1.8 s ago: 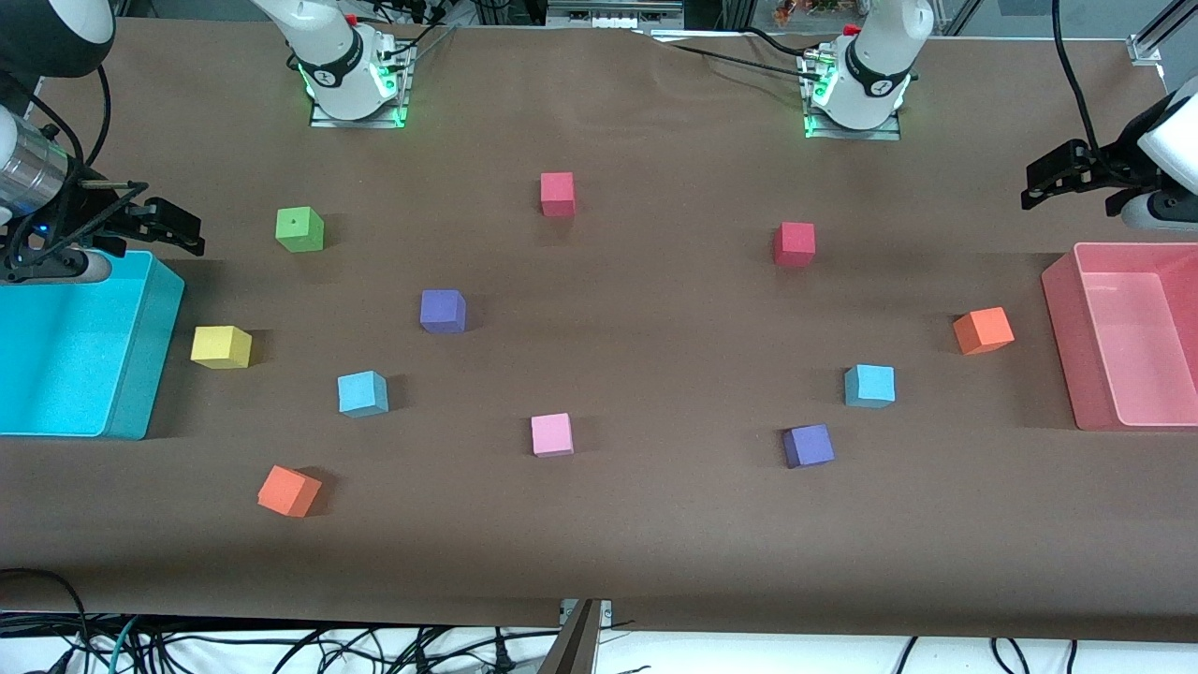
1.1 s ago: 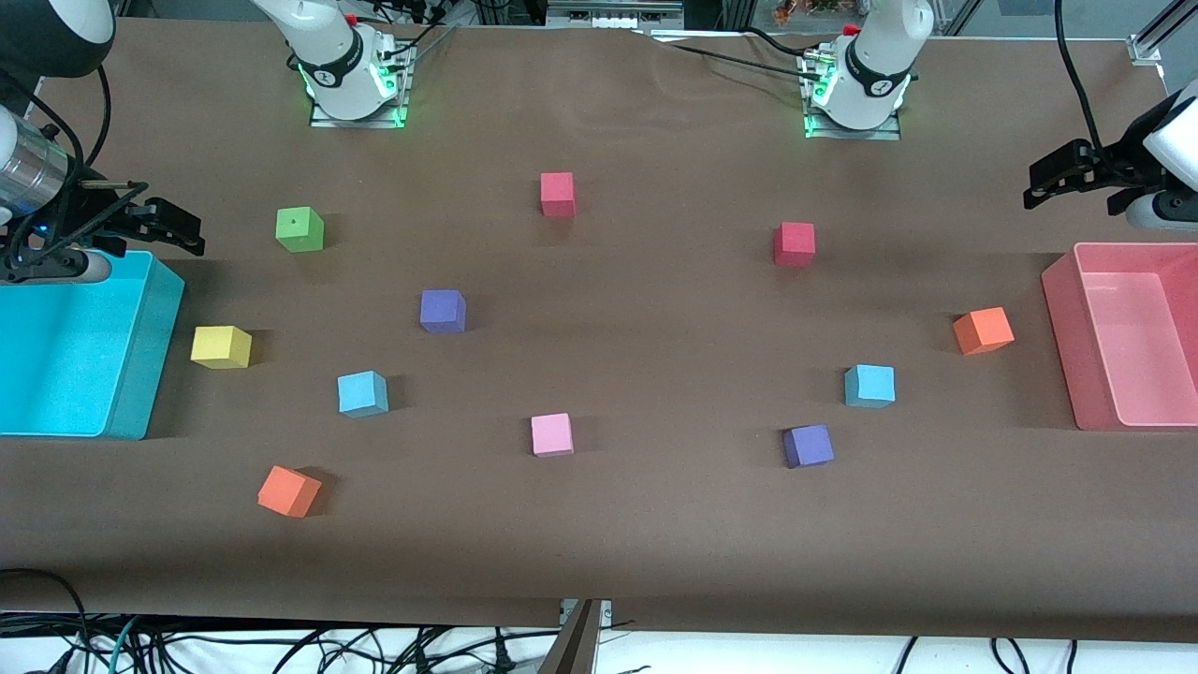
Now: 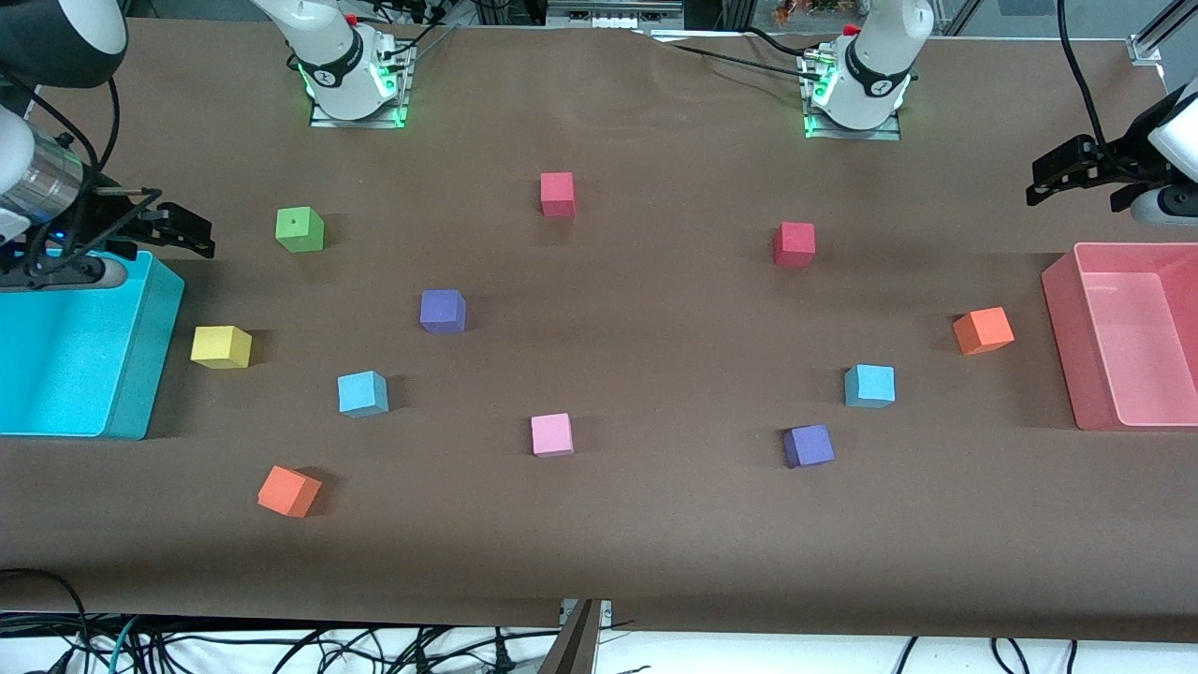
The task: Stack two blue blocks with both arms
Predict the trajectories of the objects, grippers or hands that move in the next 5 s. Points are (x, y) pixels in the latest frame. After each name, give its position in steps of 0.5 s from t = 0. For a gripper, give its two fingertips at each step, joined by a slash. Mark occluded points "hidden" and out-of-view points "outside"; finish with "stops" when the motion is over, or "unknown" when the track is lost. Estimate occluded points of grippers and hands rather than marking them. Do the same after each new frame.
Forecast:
light blue block: (361, 393) (361, 393) (361, 393) (361, 393) (361, 393) (368, 380) (404, 348) (464, 335) (524, 322) (569, 313) (569, 313)
robot's left gripper: (1031, 197)/(1110, 202) (1032, 197)/(1111, 201) (1032, 197)/(1111, 201) (1033, 197)/(1111, 201) (1038, 197)/(1116, 201) (1038, 197)/(1115, 200) (1038, 197)/(1115, 201) (1035, 201)/(1112, 204) (1033, 203)/(1110, 207) (1025, 226)/(1099, 230) (996, 281)/(1065, 284)
robot's right gripper: (139, 254)/(209, 252) (223, 326)/(283, 321) (310, 386)/(363, 377) (331, 399)/(381, 389) (343, 401)/(383, 393) (341, 396)/(373, 389) (413, 335)/(448, 335) (533, 307)/(562, 309) (547, 316)/(579, 316) (555, 307)/(605, 304) (495, 284)/(545, 260)

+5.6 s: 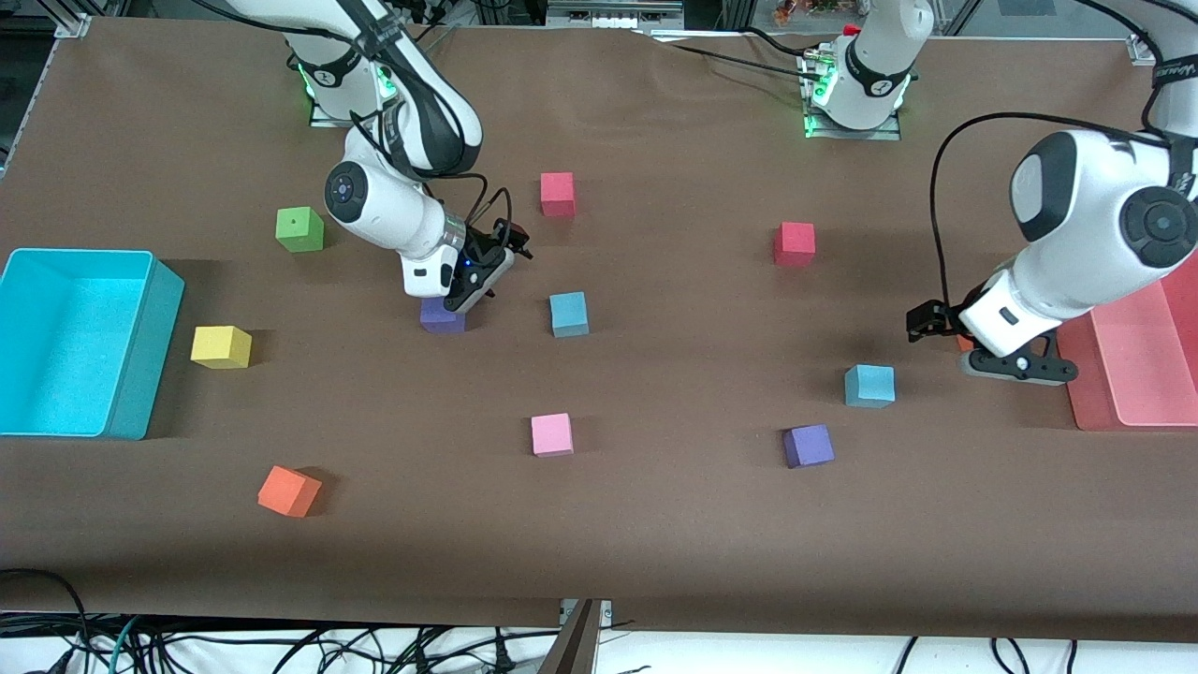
light blue block: (869, 386) (869, 386) (869, 386) (867, 386) (856, 376) (811, 361) (672, 326) hidden hidden hidden hidden
robot's left gripper: (912, 337)/(971, 344) (863, 362)/(918, 372) (849, 384)/(901, 395) (842, 382)/(889, 393) (852, 383)/(883, 390) (801, 357)/(834, 362) (658, 325)/(691, 325) (584, 312)/(616, 309) (563, 320)/(594, 315) (554, 310)/(585, 305) (553, 307)/(583, 302)
robot's right gripper: (493, 292)/(527, 257) (530, 299)/(556, 260) (531, 319)/(554, 279) (533, 323)/(556, 282) stops

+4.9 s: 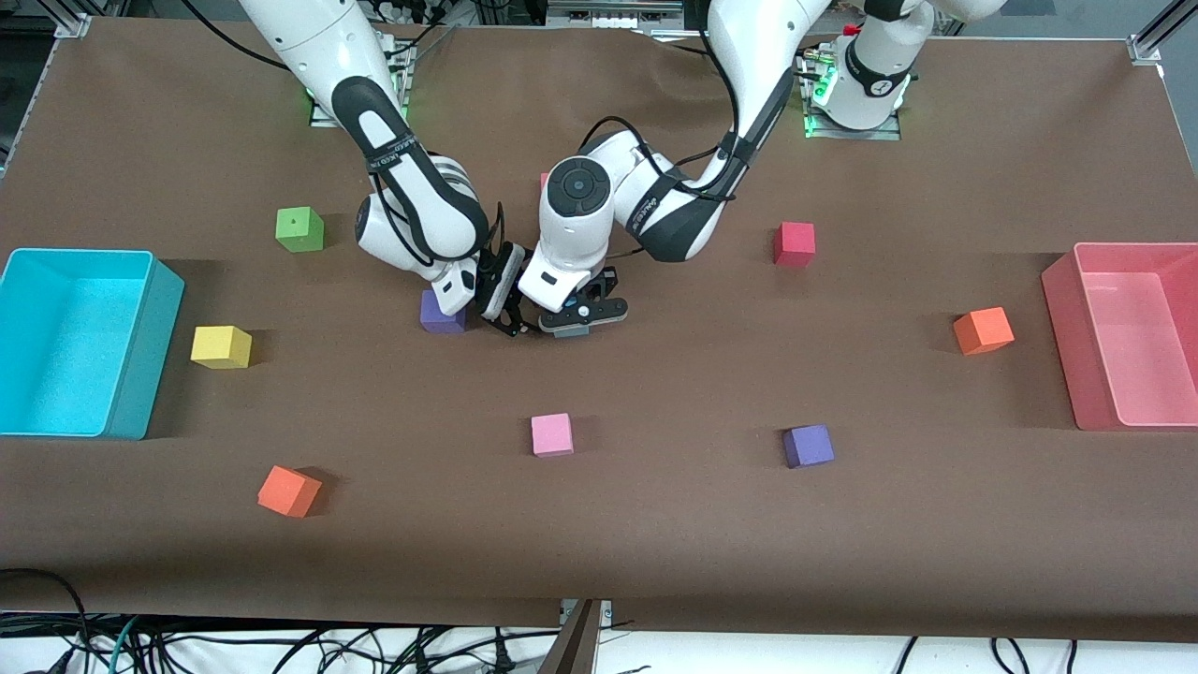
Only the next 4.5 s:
robot's left gripper: (552, 307)/(582, 302) (554, 308)/(584, 302) (543, 305)/(593, 296) (563, 310)/(615, 297) (698, 322)/(757, 302) (907, 266)/(971, 254) (997, 243)/(1071, 234) (1012, 240)/(1087, 232) stops
robot's right gripper: (539, 327)/(559, 283) (539, 327)/(559, 283) (539, 327)/(559, 283) (539, 327)/(558, 283) (539, 328)/(558, 284) (529, 323)/(552, 279) (521, 297)/(545, 255) (470, 259)/(497, 216) (333, 240)/(382, 208) (162, 232)/(238, 224)

